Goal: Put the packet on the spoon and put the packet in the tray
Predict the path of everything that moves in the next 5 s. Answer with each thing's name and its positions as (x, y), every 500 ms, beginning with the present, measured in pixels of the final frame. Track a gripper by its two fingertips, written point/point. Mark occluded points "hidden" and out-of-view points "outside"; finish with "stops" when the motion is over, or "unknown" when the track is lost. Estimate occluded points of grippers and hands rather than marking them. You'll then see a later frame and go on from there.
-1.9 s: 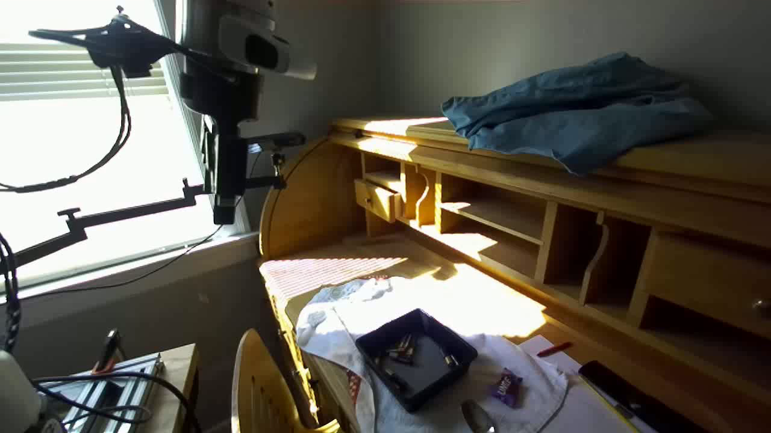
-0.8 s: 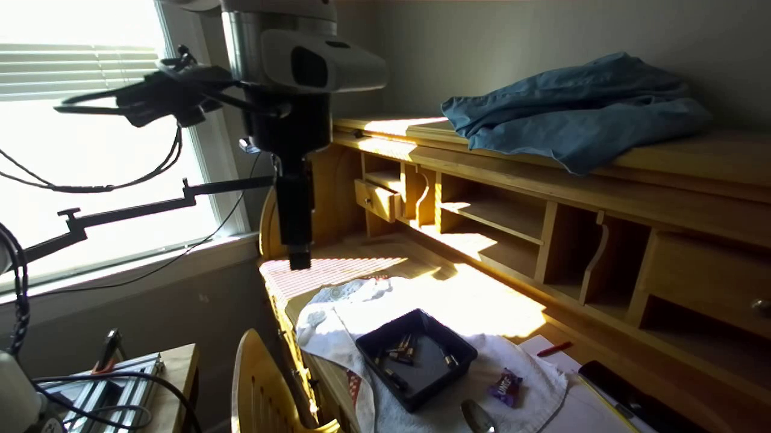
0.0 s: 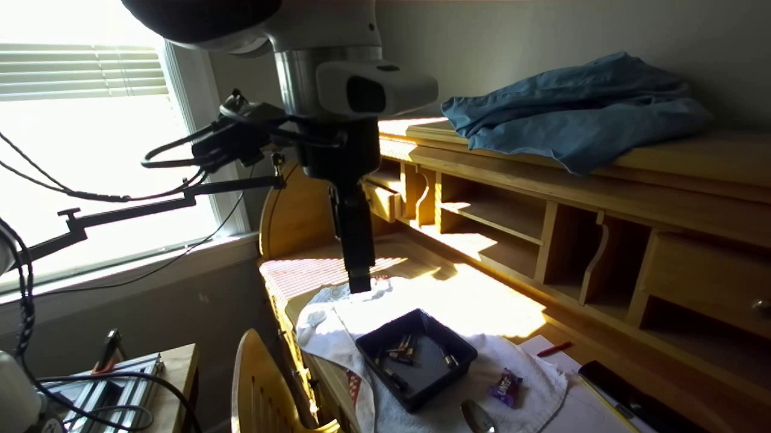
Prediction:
gripper: (362, 290)/(353, 248) (437, 313)/(398, 271) (503, 314)/(448, 283) (509, 325)/(453, 293) (529, 340)/(469, 315) (528, 369)/(474, 340) (539, 371)/(488, 343) (535, 383)/(486, 355) (532, 394)/(487, 366) (519, 392)/(500, 380) (515, 382)/(511, 380)

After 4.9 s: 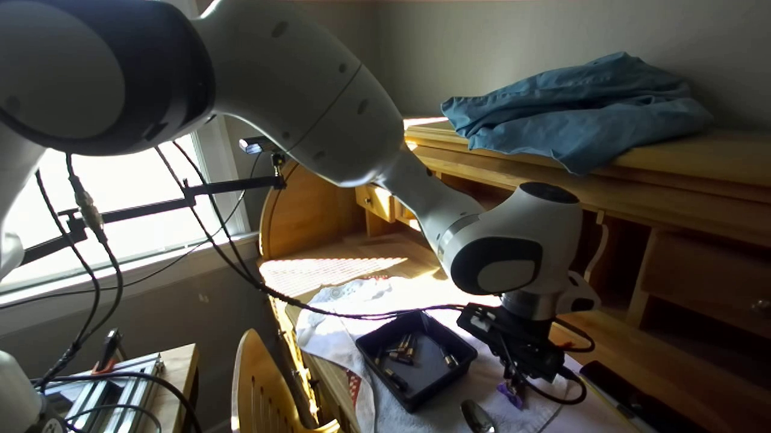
purple candy packet: (512, 391) (508, 387) (504, 384) (477, 380) (470, 397) (471, 410) (478, 416) stops
gripper: (516, 383)/(509, 379) (512, 387)/(509, 385) (507, 376)/(504, 374) (480, 373)/(478, 371) (475, 389)/(473, 387) (474, 401)/(472, 398) (483, 410)/(481, 407) (485, 413)/(479, 406) (500, 428)/(472, 395) outside/(479, 411) outside/(491, 423)

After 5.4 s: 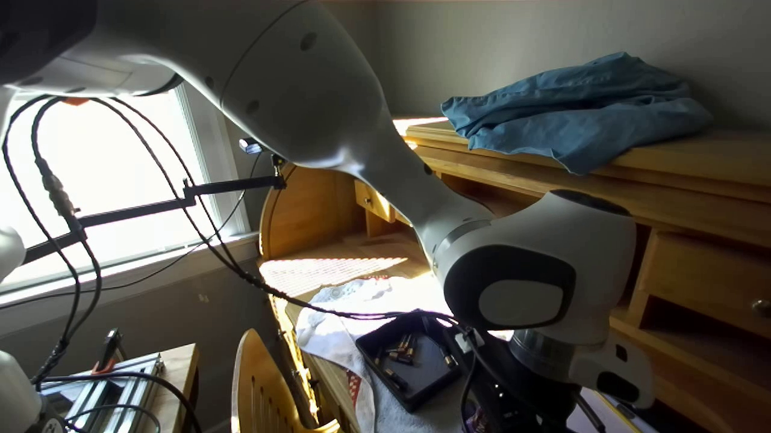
purple candy packet: (481, 420) (481, 420) (481, 420) (481, 420) (481, 420) (480, 420) (475, 421) (461, 424) (455, 428) stops
gripper: outside/(503, 430) outside/(502, 423) outside/(508, 423) outside outside outside outside outside outside outside outside

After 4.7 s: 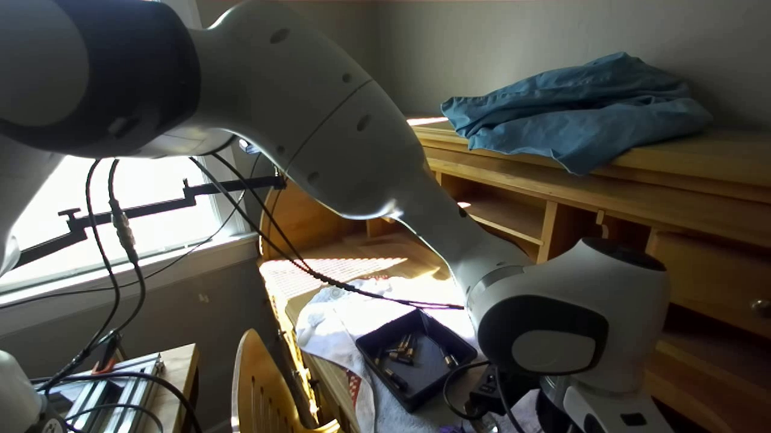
purple candy packet: (451, 429) (451, 429) (451, 429) (451, 429) (451, 429) (451, 429) (454, 430) (462, 430) (471, 428) (481, 421) (490, 414)
gripper: outside outside/(525, 416) outside/(504, 396) outside/(476, 395) outside/(459, 402) outside/(454, 411) outside outside outside outside (501, 429)/(496, 419)

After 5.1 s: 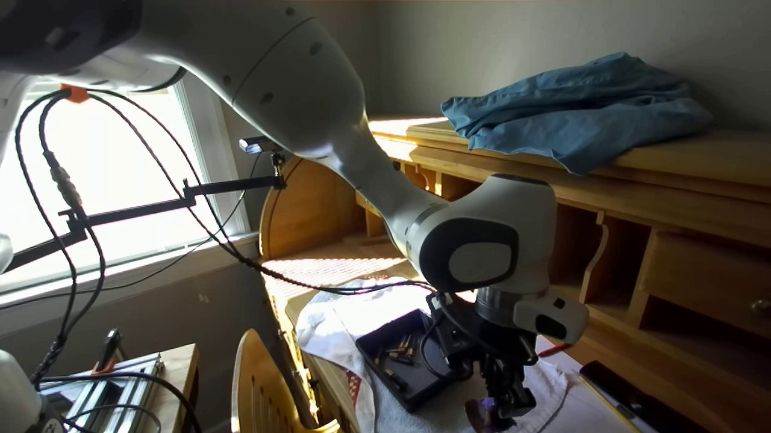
purple candy packet: (492, 411) (489, 412) (489, 414) (490, 416) (490, 419) (490, 419) (490, 419) (490, 419) (485, 421) (480, 424) (476, 427)
metal spoon: (482, 419) (482, 419) (482, 419) (482, 419) (482, 419) (482, 419) (482, 419) (482, 419) (475, 422) (468, 425) (462, 428)
gripper: (501, 426)/(496, 416) (498, 426)/(493, 416) (497, 429)/(493, 419) outside/(492, 415) outside/(489, 399) outside/(493, 399) outside/(507, 406) outside/(522, 417) outside/(519, 432) outside outside

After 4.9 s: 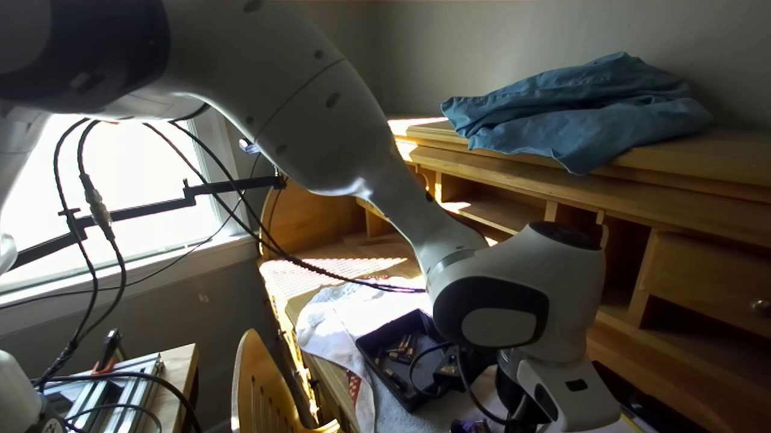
purple candy packet: (476, 427) (479, 425) (482, 424) (485, 418) (484, 403) (480, 380) (475, 364) (471, 348) (467, 335) stops
metal spoon: (461, 428) (465, 427) (469, 425) (479, 422) (500, 415) (514, 398) (509, 379) (505, 359) (502, 344) (502, 340) (502, 335)
gripper: outside outside outside outside (518, 432)/(519, 427) (512, 403)/(513, 398) (505, 379)/(506, 374) (499, 356)/(500, 352) (496, 347)/(496, 343) (496, 342)/(497, 338) (502, 337)/(502, 333)

